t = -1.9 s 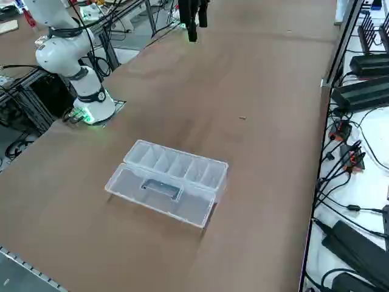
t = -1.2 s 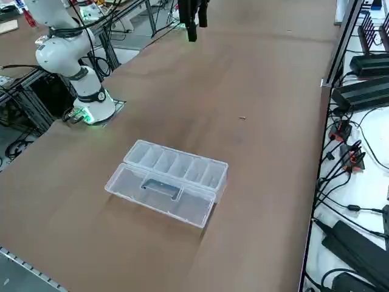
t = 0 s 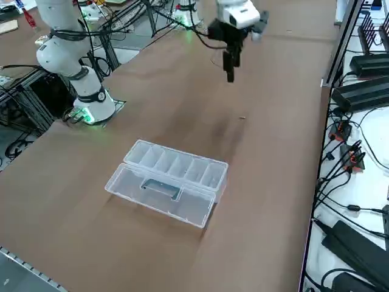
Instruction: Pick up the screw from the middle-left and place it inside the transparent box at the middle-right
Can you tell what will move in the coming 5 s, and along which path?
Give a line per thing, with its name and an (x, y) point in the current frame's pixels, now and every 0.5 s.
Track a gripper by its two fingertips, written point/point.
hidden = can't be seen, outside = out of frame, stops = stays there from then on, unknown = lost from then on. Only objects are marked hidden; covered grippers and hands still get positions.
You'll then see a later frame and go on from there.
gripper: (230, 82)/(237, 67) (239, 97)/(242, 85) (247, 111)/(250, 98) (251, 116)/(257, 103) (252, 117)/(258, 104) (248, 120)/(254, 109) (244, 122)/(250, 111) (243, 122)/(248, 112) stops

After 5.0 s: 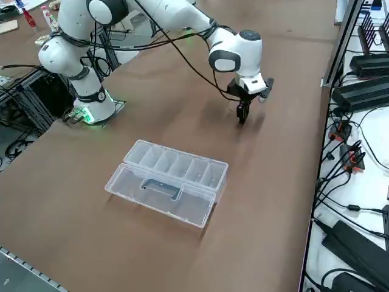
gripper: (242, 123)/(246, 115) (242, 123)/(246, 115) (242, 123)/(246, 116) (242, 123)/(245, 116) (243, 122)/(245, 117) (243, 121)/(245, 118) (244, 120)/(245, 118) (244, 119)/(245, 118) (245, 117)/(245, 116) (244, 105)/(245, 104) (227, 107)/(227, 106)

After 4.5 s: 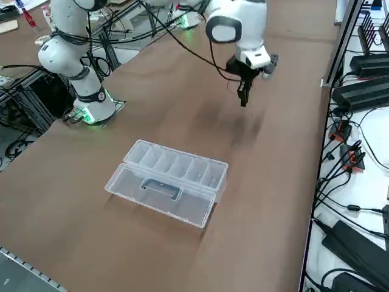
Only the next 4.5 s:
gripper: (244, 105)/(245, 104) (227, 107)/(227, 106) (207, 126)/(207, 125) (191, 154)/(192, 152) (192, 163)/(193, 161) (191, 168)/(193, 159) (191, 170)/(196, 149) (194, 130)/(200, 109) (197, 73)/(206, 54) (191, 37)/(201, 22)

